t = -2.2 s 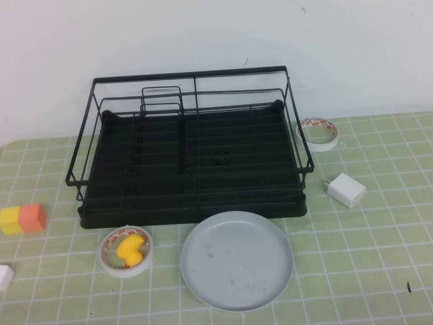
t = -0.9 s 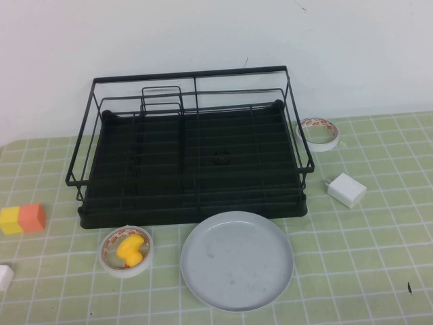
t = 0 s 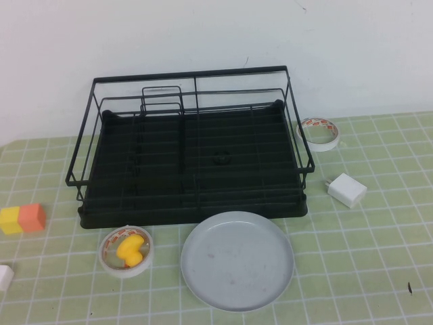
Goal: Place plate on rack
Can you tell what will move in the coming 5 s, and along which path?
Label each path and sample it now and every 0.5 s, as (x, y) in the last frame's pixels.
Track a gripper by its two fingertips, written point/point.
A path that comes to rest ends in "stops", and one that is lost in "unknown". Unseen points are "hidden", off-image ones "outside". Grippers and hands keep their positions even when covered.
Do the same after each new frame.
gray round plate: (237, 261) (237, 261) (237, 261) (237, 261) (237, 261) (237, 281) (227, 277) (212, 266) (187, 260) (165, 219) (151, 124)
robot's left gripper: outside outside (94, 302)/(94, 302) (108, 305)/(108, 305) (117, 307)/(117, 307) (120, 298)/(120, 298) (145, 289)/(153, 286) (129, 272)/(149, 263) (141, 270)/(146, 271) (107, 191)/(113, 196) (61, 7)/(68, 16)
robot's right gripper: outside outside (403, 257)/(404, 257) (295, 253)/(296, 252) (274, 248)/(294, 243) (284, 263)/(286, 262) (265, 246)/(266, 246) (262, 224)/(262, 223) (234, 218)/(237, 210) (269, 182)/(271, 165) (351, 214)/(352, 213)

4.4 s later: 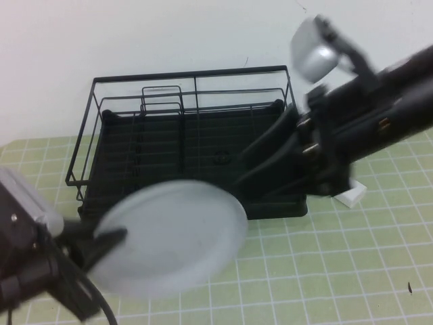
gray round plate: (168, 238) (154, 143) (145, 69) (157, 85) (160, 99) (160, 106) stops
robot's left gripper: (119, 221)/(125, 226) (51, 31)/(58, 39) (122, 38)/(125, 45) (141, 53)/(143, 58) (141, 60)/(153, 84) outside outside (7, 132)/(7, 132) outside outside outside
robot's right gripper: (244, 188)/(247, 164) (349, 204)/(349, 204) (348, 219)/(348, 219) (349, 220)/(349, 220) (346, 213)/(346, 213) (414, 163)/(414, 163) (404, 179)/(404, 179) outside outside stops

